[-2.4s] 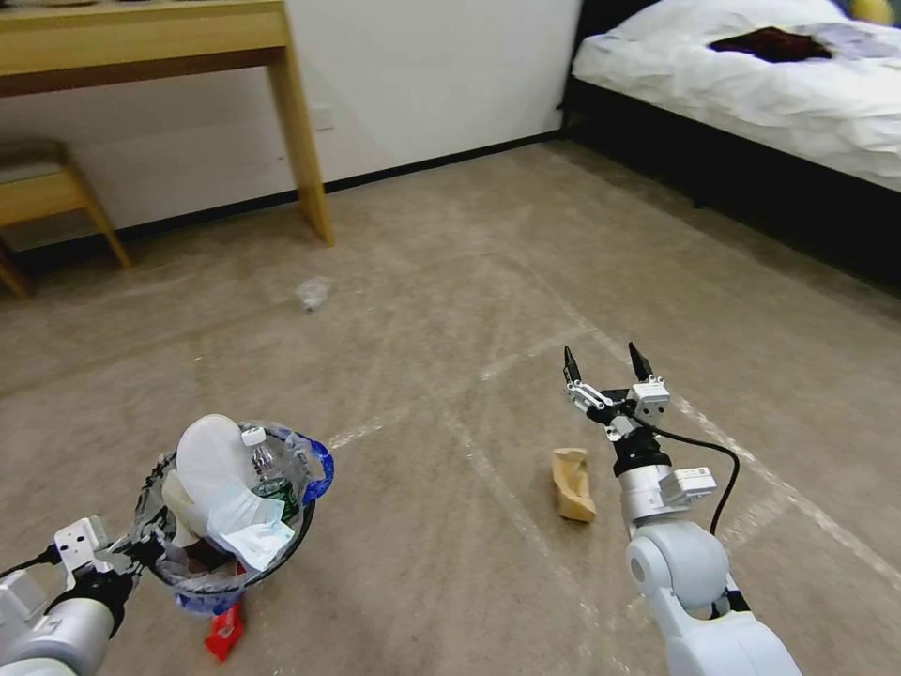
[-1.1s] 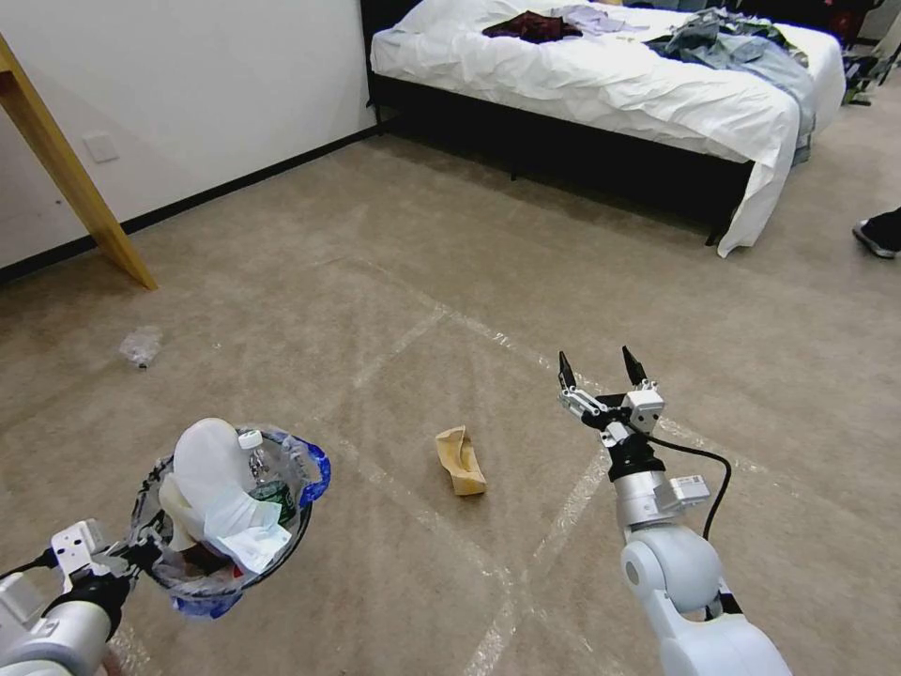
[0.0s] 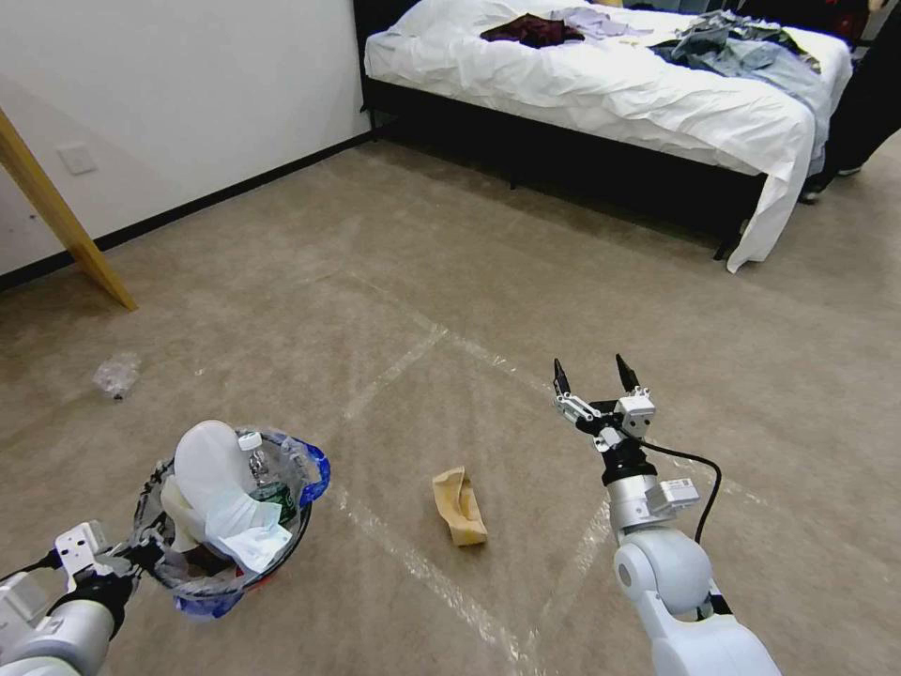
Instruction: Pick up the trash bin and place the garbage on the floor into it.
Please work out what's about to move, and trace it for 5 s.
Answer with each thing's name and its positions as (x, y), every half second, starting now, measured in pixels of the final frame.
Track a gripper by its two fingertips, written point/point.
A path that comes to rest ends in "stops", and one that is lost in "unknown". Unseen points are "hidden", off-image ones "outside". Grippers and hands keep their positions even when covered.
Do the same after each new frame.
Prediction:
robot's right gripper: (621, 358)/(559, 362) (614, 356)/(553, 361) (608, 356)/(547, 362) (602, 355)/(542, 361) (559, 423)/(506, 420) (503, 489)/(453, 493) (481, 506)/(433, 518) (471, 510)/(425, 526) (469, 504)/(425, 522) (464, 508)/(430, 522) (458, 514)/(449, 518)

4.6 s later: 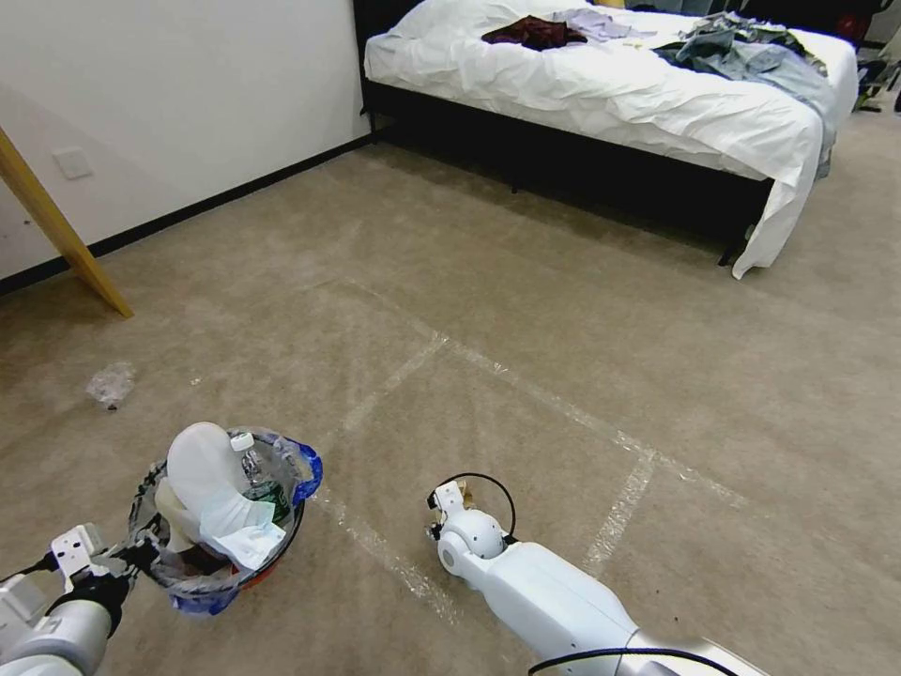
lined black trash bin: (222, 521) (225, 521) (228, 521) (234, 518) (240, 515) (242, 512) (241, 508) (243, 512) stops
brown paper bag: (460, 522) (464, 515) (467, 508) (395, 438) (322, 368) (289, 376) (282, 438) (280, 463) (278, 488) (275, 496) (273, 500)
robot's left gripper: (155, 519)/(156, 518) (157, 519)/(158, 519) (159, 519)/(160, 519) (170, 513)/(170, 513) (175, 511)/(175, 511) (177, 508)/(178, 507) (176, 502)/(177, 501) (177, 500)/(178, 499) (181, 501)/(182, 500) stops
robot's right gripper: (464, 509)/(434, 521) (457, 515)/(451, 517) (451, 495)/(451, 495) (429, 374)/(429, 374) (332, 315)/(331, 315) (253, 381)/(252, 381) (269, 430)/(269, 430) (268, 456)/(268, 456) (268, 482)/(268, 482) (274, 486)/(274, 486) (264, 485)/(264, 486)

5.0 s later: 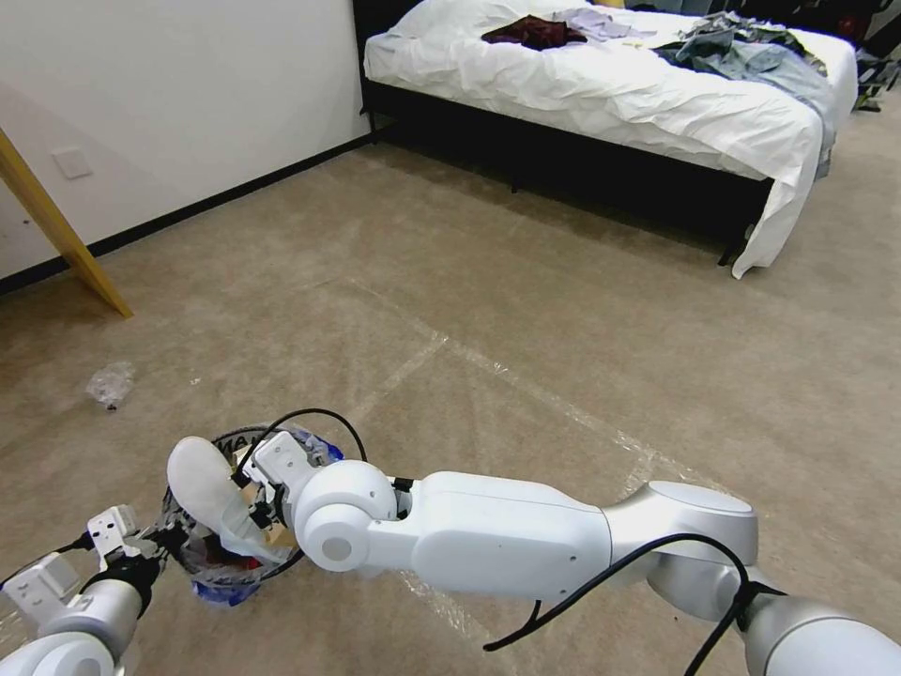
robot's left gripper: (187, 502)/(188, 502) (187, 502)/(188, 502) (188, 504)/(189, 503) (192, 504)/(193, 504) (194, 508)/(195, 508) (195, 507)/(196, 506) (195, 508)/(196, 508) (197, 511)/(198, 510) (198, 512)/(199, 512) (190, 515)/(190, 514) (175, 519)/(176, 519)
robot's right gripper: (264, 485)/(264, 486) (257, 482)/(257, 482) (254, 486)/(253, 487) (262, 486)/(261, 486) (272, 492)/(271, 492) (272, 489)/(264, 496) (284, 474)/(246, 508) (289, 463)/(235, 511) (278, 446)/(220, 494) (276, 425)/(212, 471) (323, 364)/(256, 394)

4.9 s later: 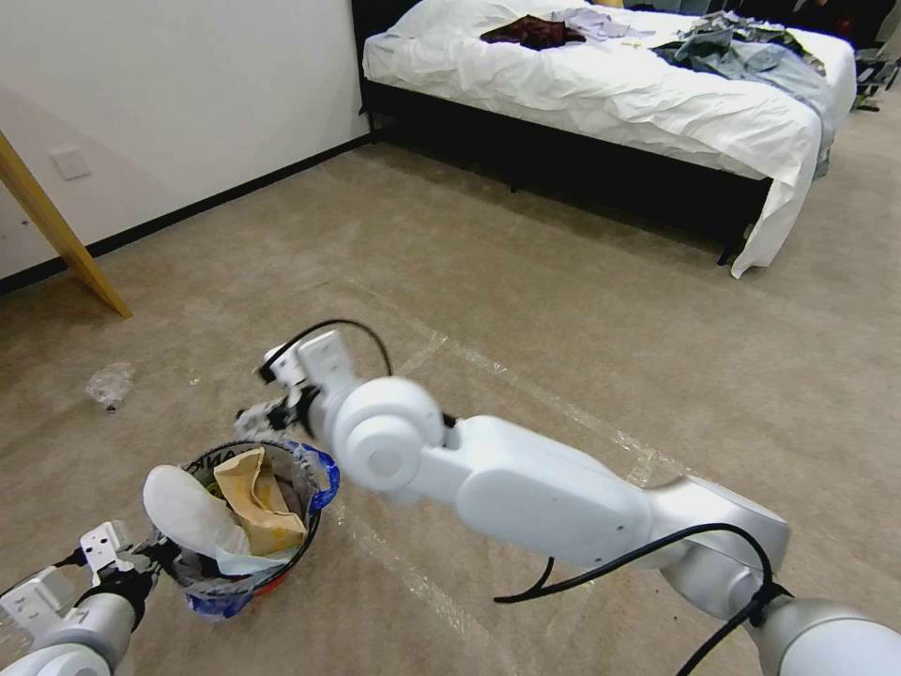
robot's right gripper: (309, 377)/(241, 411) (368, 324)/(304, 334) (427, 257)/(369, 256) (555, 236)/(496, 244) (727, 250)/(651, 257) (737, 327)/(662, 329) (743, 341)/(670, 340) (730, 345)/(658, 345) (726, 347)/(654, 348) (715, 348)/(644, 351) (710, 345)/(638, 348)

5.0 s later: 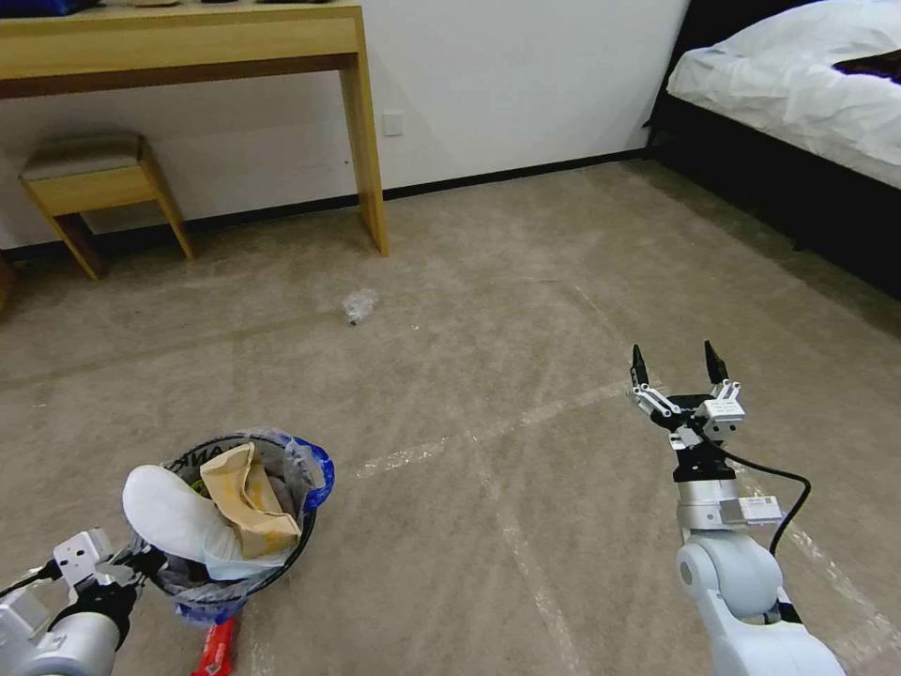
robot's right gripper: (710, 345)/(638, 348) (701, 347)/(630, 350) (694, 349)/(624, 354) (692, 349)/(622, 354) (690, 350)/(620, 355) (688, 350)/(618, 356) (685, 351)/(615, 357) stops

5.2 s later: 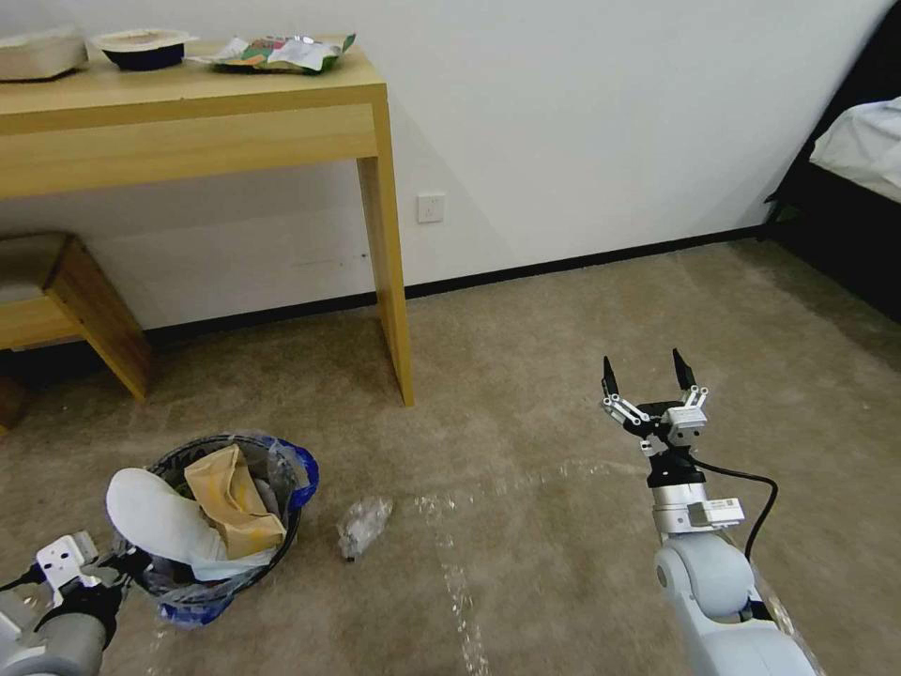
robot's right gripper: (678, 354)/(609, 360) (674, 354)/(605, 361) (630, 346)/(566, 356) (566, 357)/(510, 367) (524, 436)/(469, 443) (486, 479)/(432, 492) (445, 501)/(392, 520) (394, 527)/(341, 555) (396, 511)/(346, 537) (402, 512)/(355, 534) (391, 518)/(346, 541)

